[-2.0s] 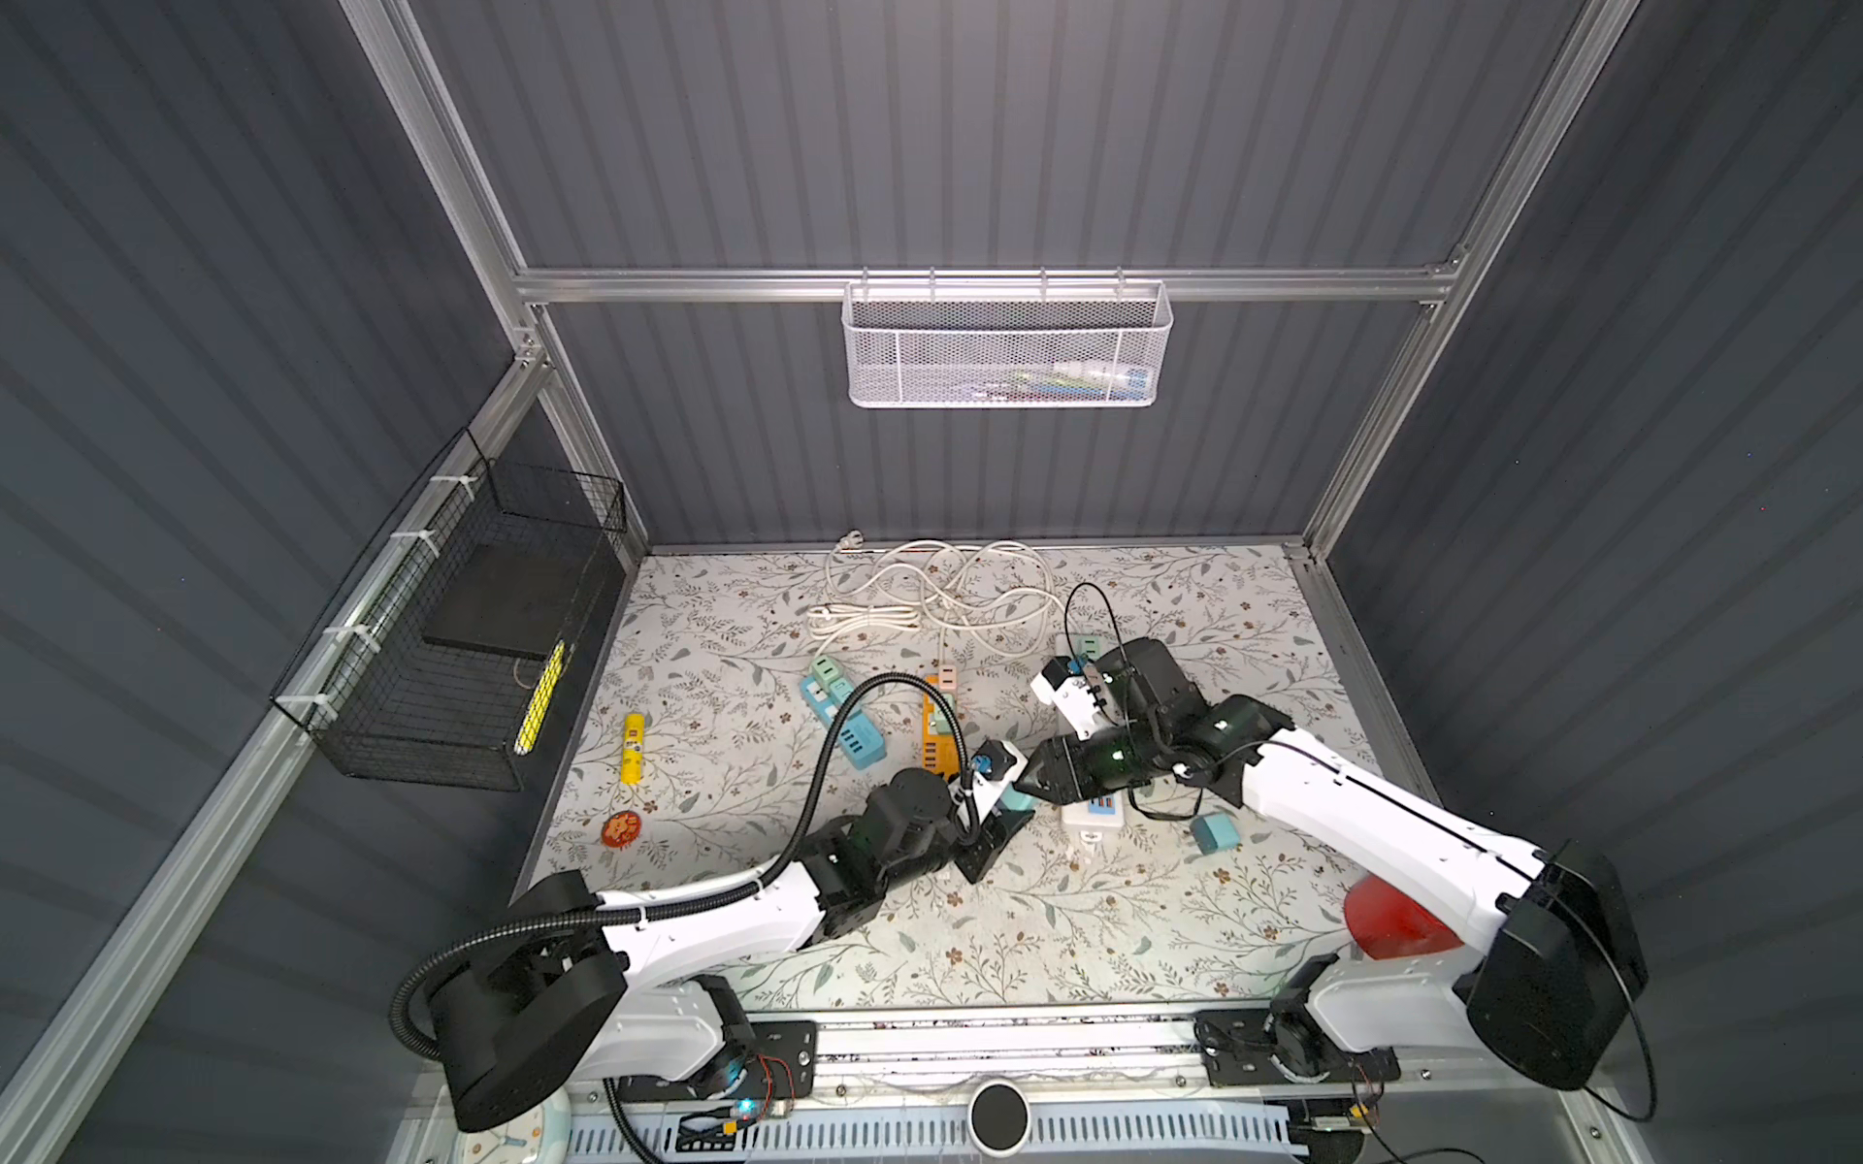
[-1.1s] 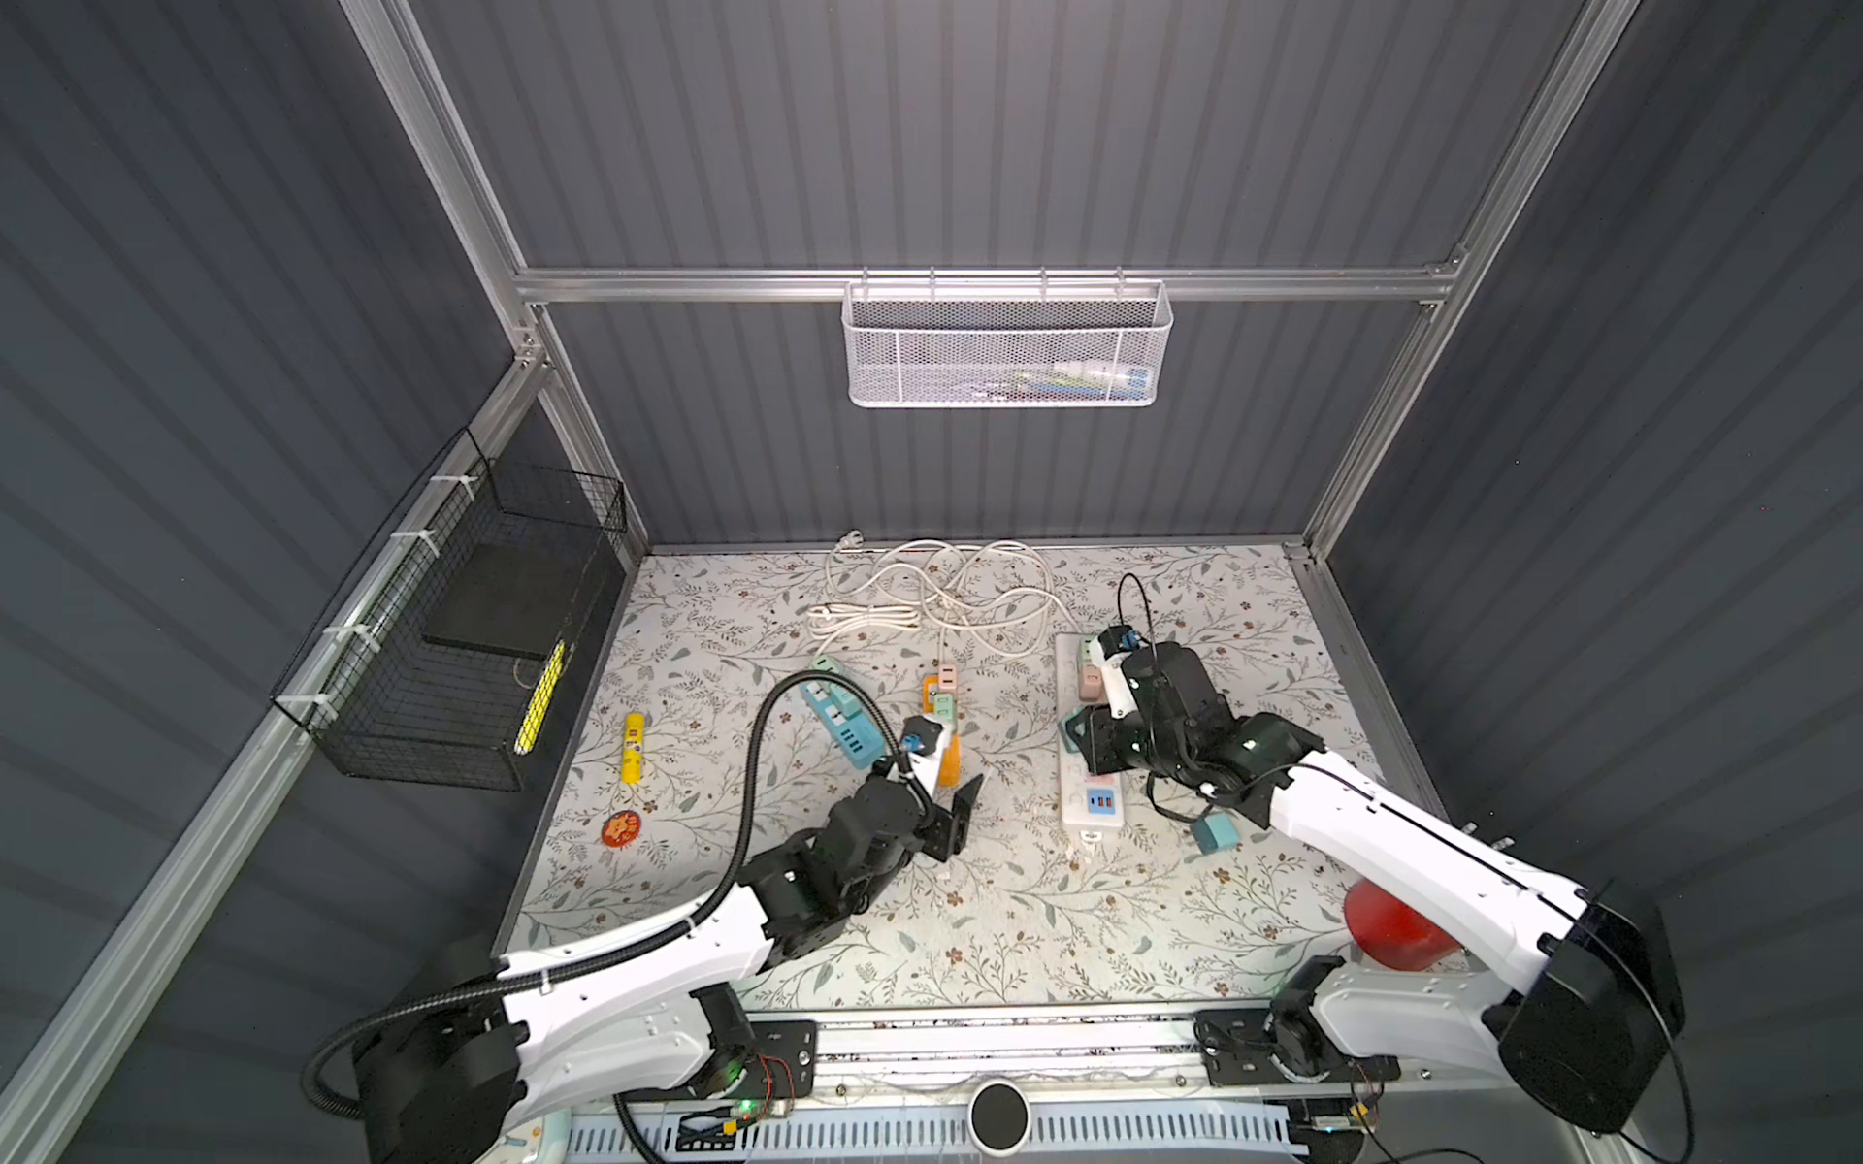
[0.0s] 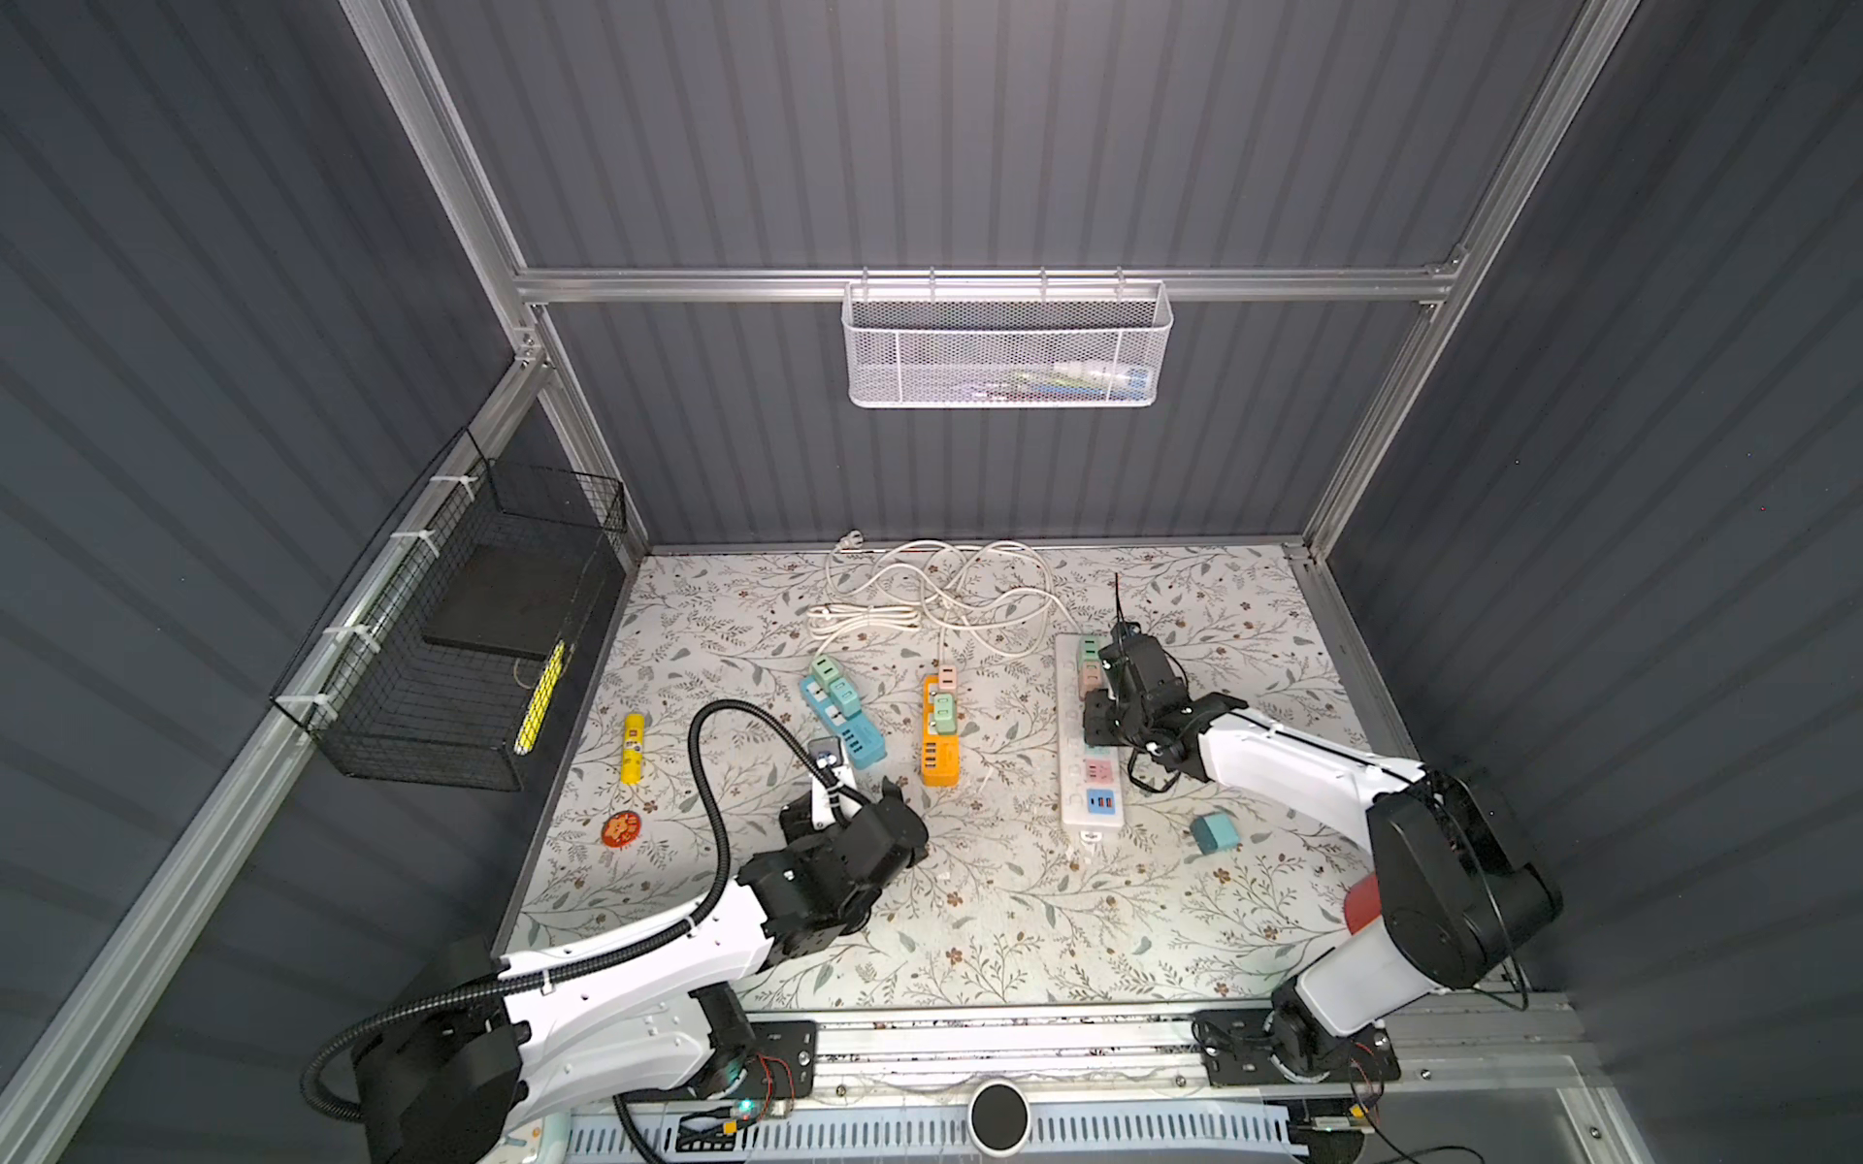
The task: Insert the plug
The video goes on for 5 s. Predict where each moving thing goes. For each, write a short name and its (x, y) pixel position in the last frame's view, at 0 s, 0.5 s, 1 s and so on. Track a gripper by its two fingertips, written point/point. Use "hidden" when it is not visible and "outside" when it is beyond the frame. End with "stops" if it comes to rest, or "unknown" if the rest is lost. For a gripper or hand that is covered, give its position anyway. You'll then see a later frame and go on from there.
robot's right gripper: (1093, 705)/(1110, 705) (1089, 698)/(1106, 698) (1088, 698)/(1105, 698) (1086, 698)/(1102, 698) (1083, 699)/(1100, 700) (1081, 716)/(1112, 716) (1082, 670)/(1120, 669) (1096, 682)/(1132, 681) (1095, 692)/(1132, 692) (1175, 728)/(1236, 753) (1203, 782)/(1252, 826)

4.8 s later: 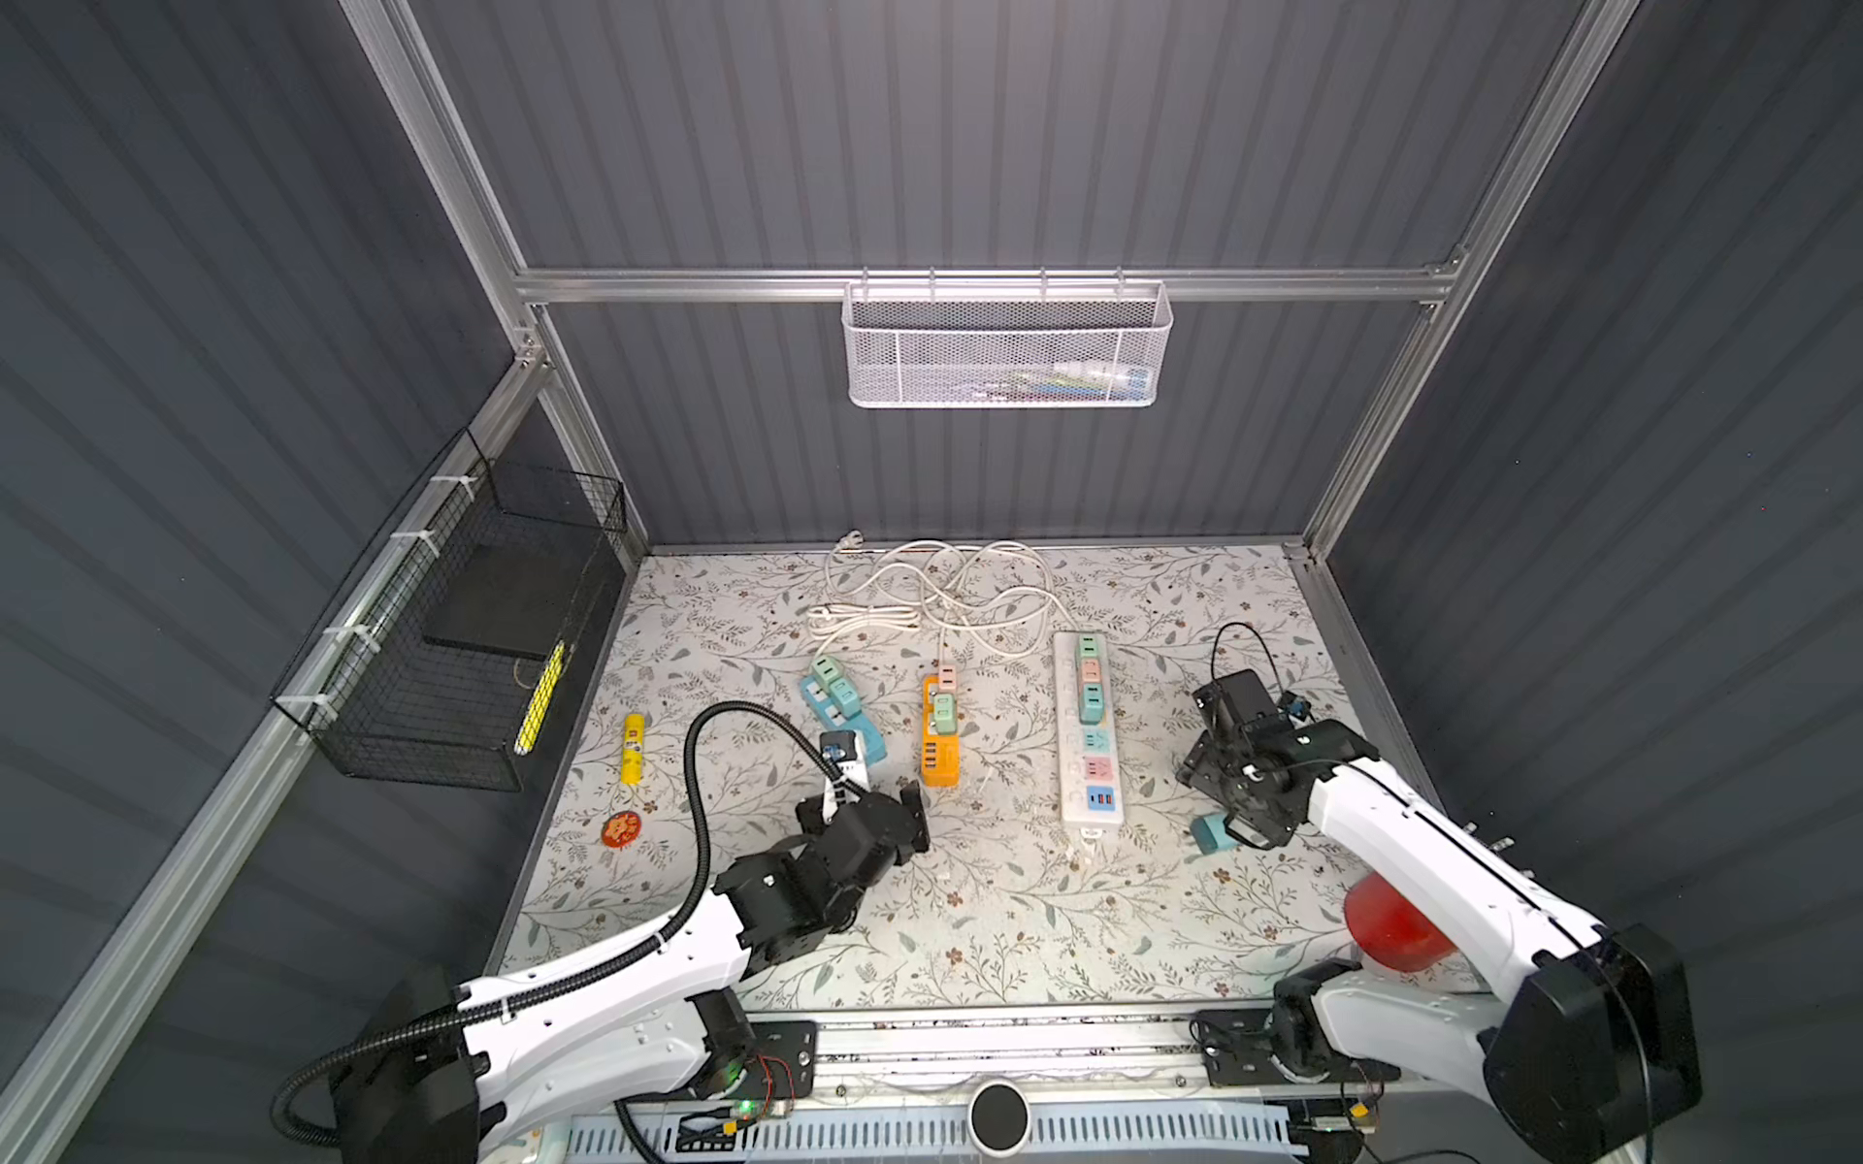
robot's left gripper: (846, 793)/(917, 787) (849, 802)/(918, 795) (845, 802)/(915, 796) (824, 794)/(896, 786) (810, 796)/(881, 788) (796, 803)/(868, 792) (796, 807)/(870, 795) (811, 792)/(885, 791) (929, 782)/(993, 815) (945, 811)/(994, 837) (942, 821)/(980, 838)
robot's right gripper: (1200, 768)/(1259, 808) (1201, 792)/(1243, 836) (1198, 814)/(1225, 842) (1183, 805)/(1208, 825) (1019, 782)/(1050, 787) (957, 813)/(987, 813) (941, 822)/(985, 824) (956, 787)/(1000, 791) (1060, 719)/(1100, 726) (1094, 732)/(1129, 744) (1092, 745)/(1123, 757)

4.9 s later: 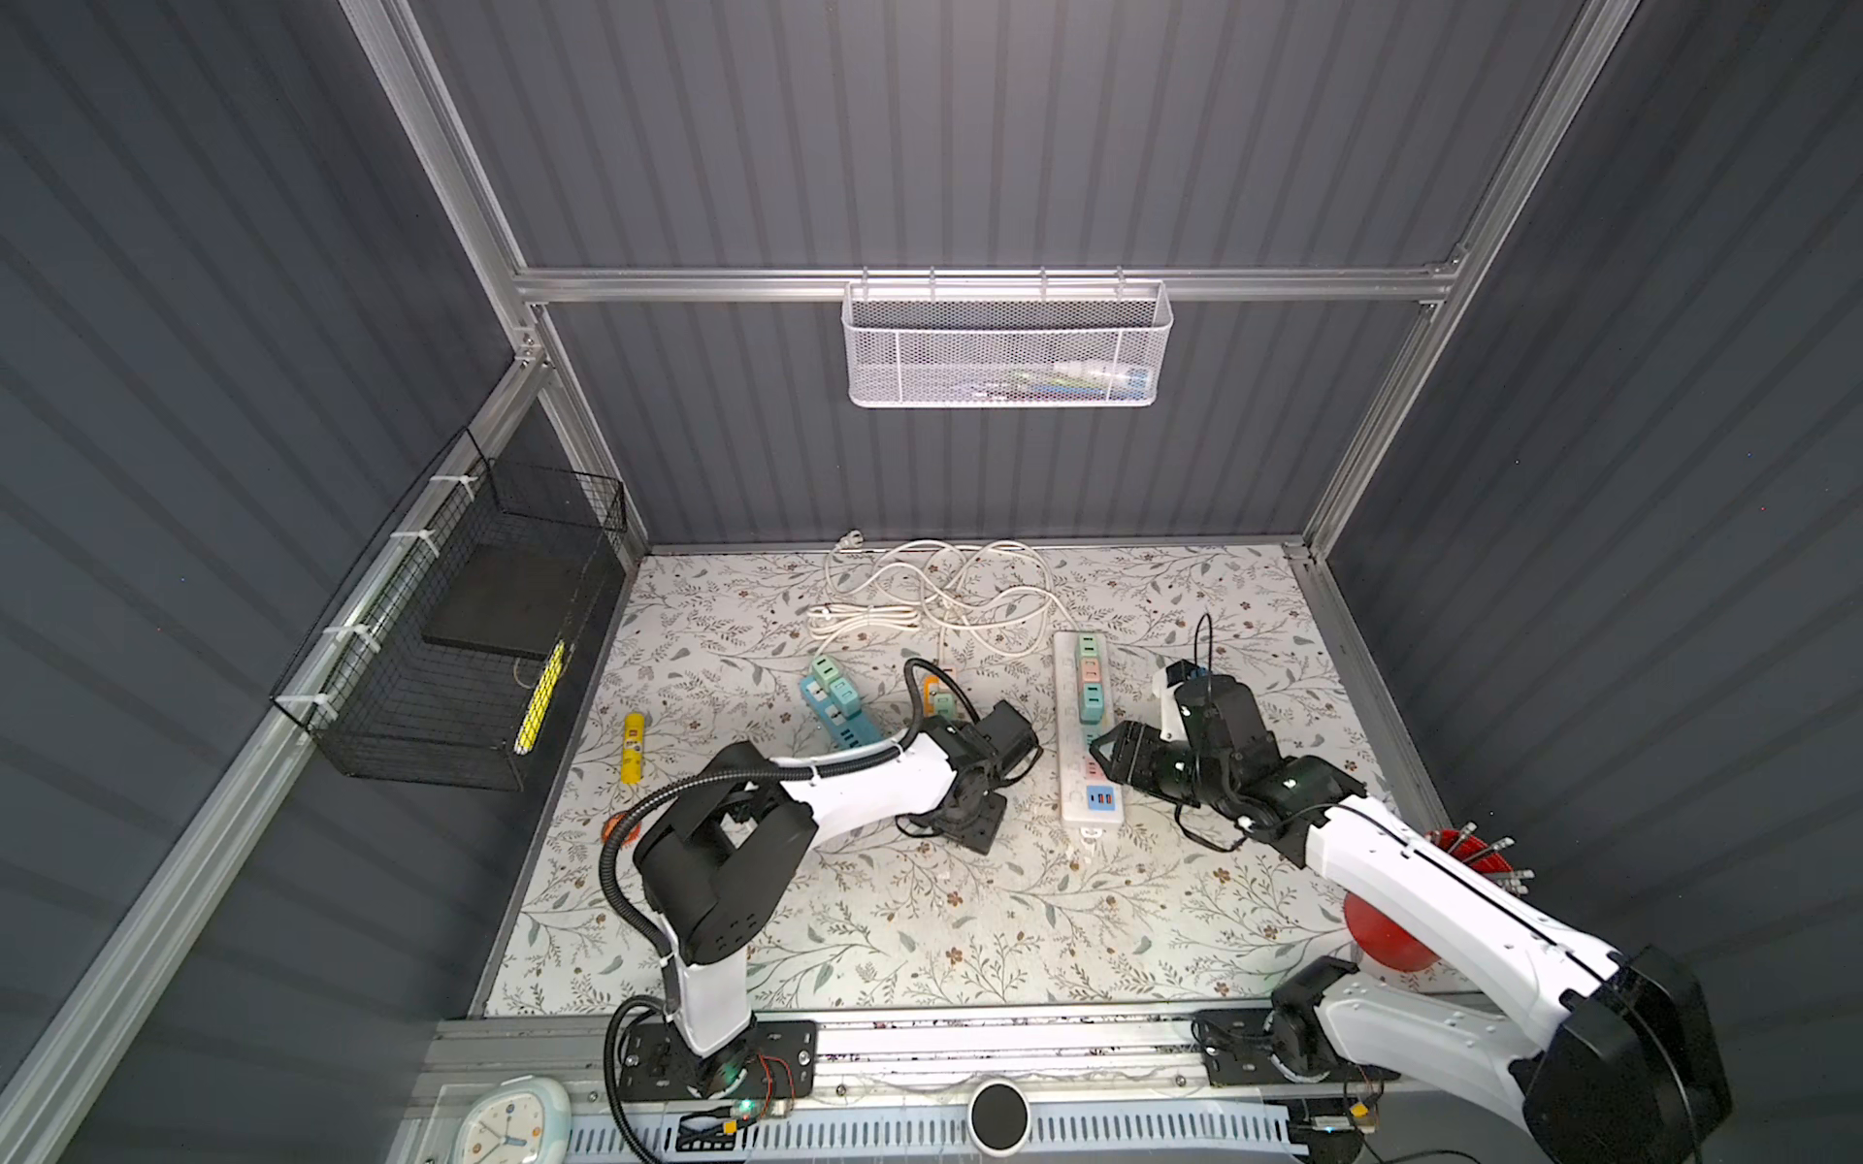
teal plug adapter: hidden hidden (1010, 800) (1033, 789) (1036, 786) (1048, 768) (1077, 768) hidden hidden hidden hidden
robot's left gripper: (941, 819)/(981, 837) (950, 819)/(978, 833) (995, 789)/(1020, 811) (1022, 777)/(1045, 802) (1024, 777)/(1047, 802) (981, 748)/(1027, 784) (891, 759)/(964, 775) (871, 772)/(945, 775) (868, 780)/(942, 781) stops
robot's right gripper: (1092, 744)/(1124, 756) (1091, 749)/(1123, 759) (1068, 732)/(1099, 734) (1031, 766)/(1057, 762) (1027, 776)/(1039, 773) (1045, 758)/(1059, 755) (1074, 756)/(1090, 753) (1121, 736)/(1139, 735) (1111, 731)/(1129, 732) (1091, 718)/(1108, 719) (1092, 724)/(1110, 724)

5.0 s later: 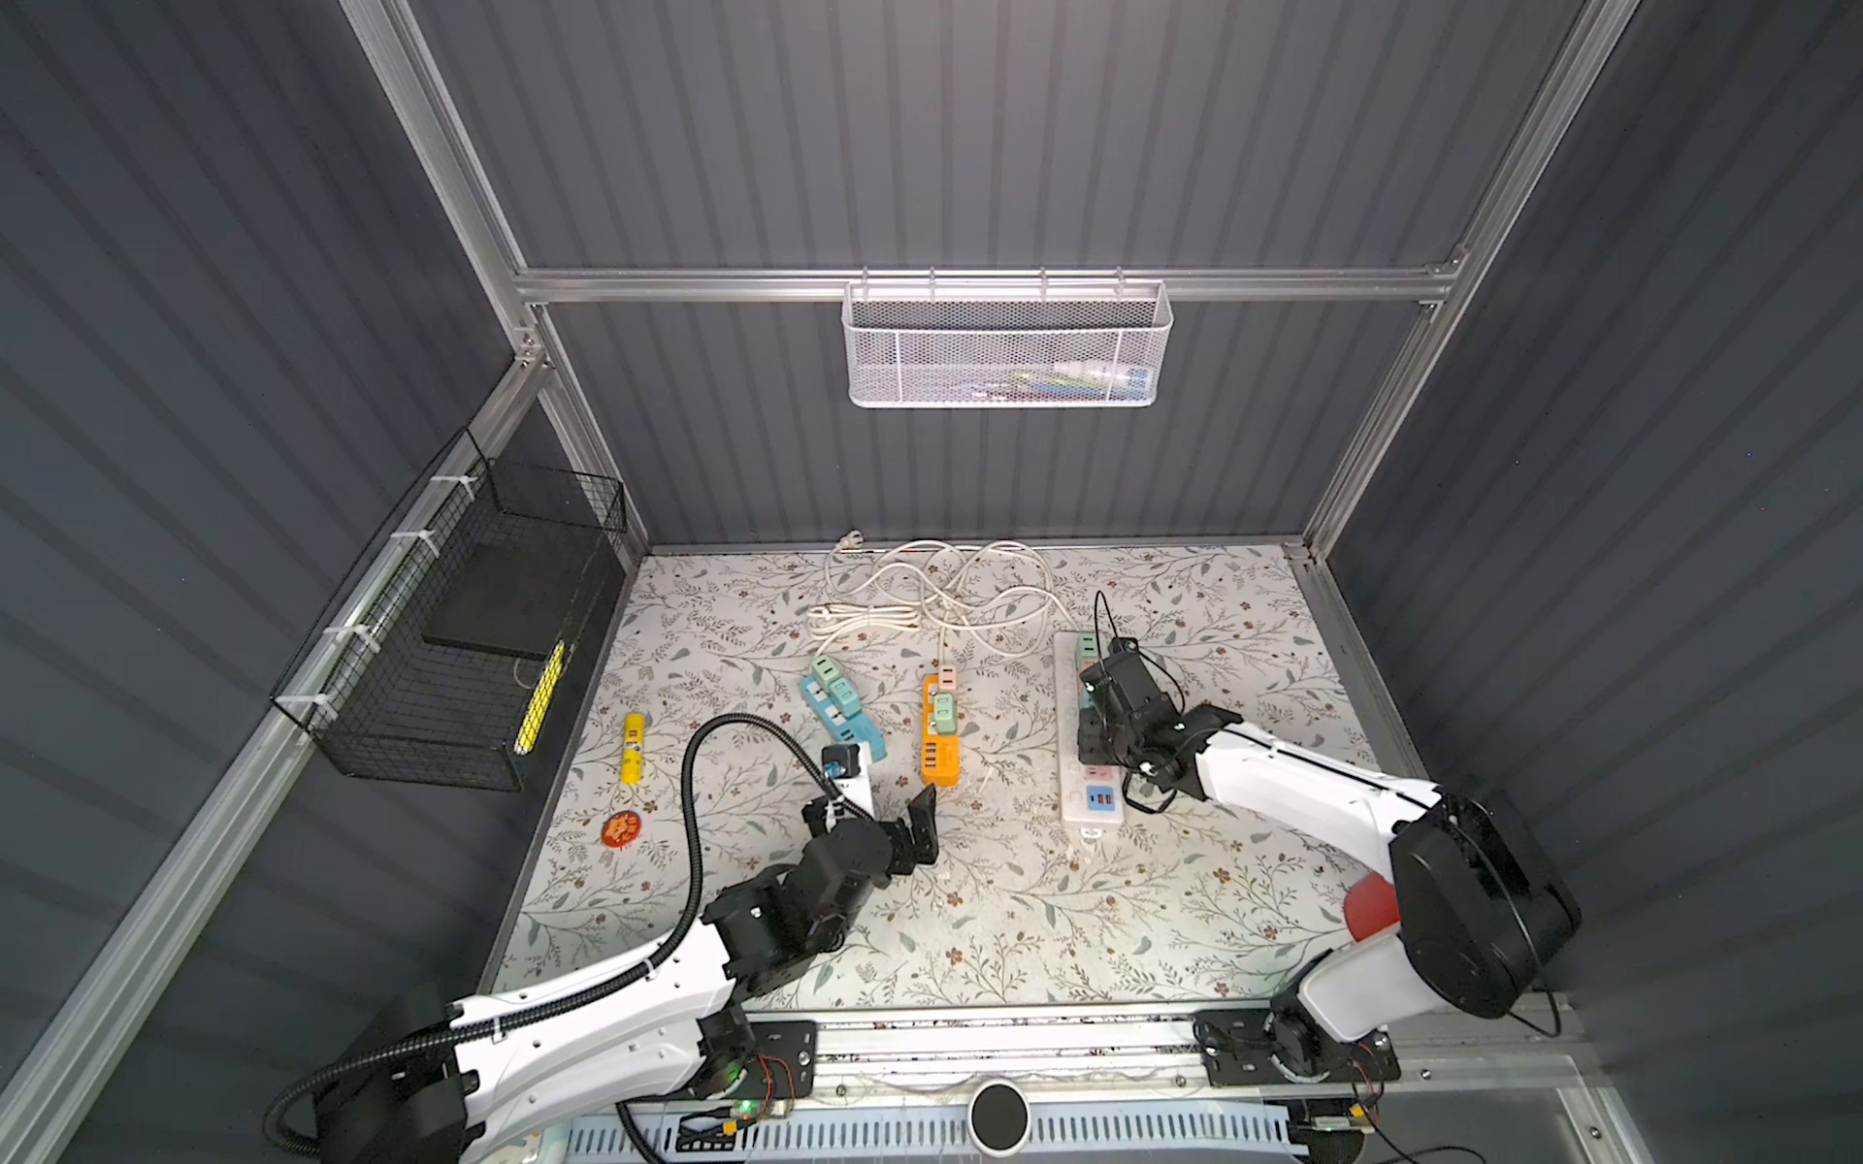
robot's left gripper: (860, 788)/(933, 790) (855, 789)/(928, 791) (824, 797)/(896, 793) (819, 803)/(892, 798) (822, 792)/(896, 786) (828, 791)/(902, 786) (808, 718)/(898, 719) (806, 718)/(889, 744) (735, 726)/(811, 725) (706, 726)/(777, 718) (716, 708)/(786, 701)
robot's right gripper: (1092, 723)/(1110, 724) (1087, 723)/(1104, 723) (1081, 726)/(1098, 726) (1074, 738)/(1106, 738) (1084, 698)/(1122, 699) (1096, 712)/(1131, 714) (1095, 659)/(1163, 662) (1114, 667)/(1186, 659) (1159, 668)/(1222, 670) (1182, 670)/(1245, 668) (1188, 693)/(1252, 686)

